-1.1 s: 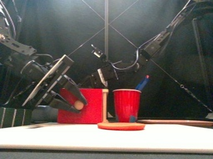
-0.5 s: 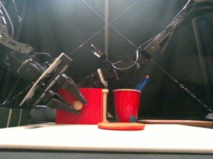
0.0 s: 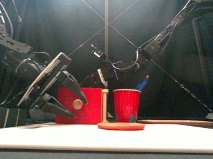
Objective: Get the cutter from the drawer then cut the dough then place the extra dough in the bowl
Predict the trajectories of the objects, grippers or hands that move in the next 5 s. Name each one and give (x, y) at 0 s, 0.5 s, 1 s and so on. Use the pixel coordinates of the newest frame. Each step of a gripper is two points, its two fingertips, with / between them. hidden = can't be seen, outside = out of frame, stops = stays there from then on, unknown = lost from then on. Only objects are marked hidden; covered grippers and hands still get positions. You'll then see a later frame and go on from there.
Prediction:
left gripper: (87, 103)/(75, 117) (85, 96)/(73, 110) (78, 90)/(67, 104) (72, 75)/(65, 89) (72, 49)/(70, 60) (71, 34)/(71, 38) (64, 34)/(64, 38) (63, 34)/(63, 38) stops
right gripper: (73, 91)/(74, 92) (73, 91)/(74, 92) (73, 91)/(74, 92) (73, 91)/(74, 92) (72, 86)/(73, 87) (73, 78)/(74, 80) (81, 85)/(84, 86) (81, 86)/(86, 88) (82, 91)/(86, 93) (82, 96)/(84, 97) (83, 81)/(85, 82)

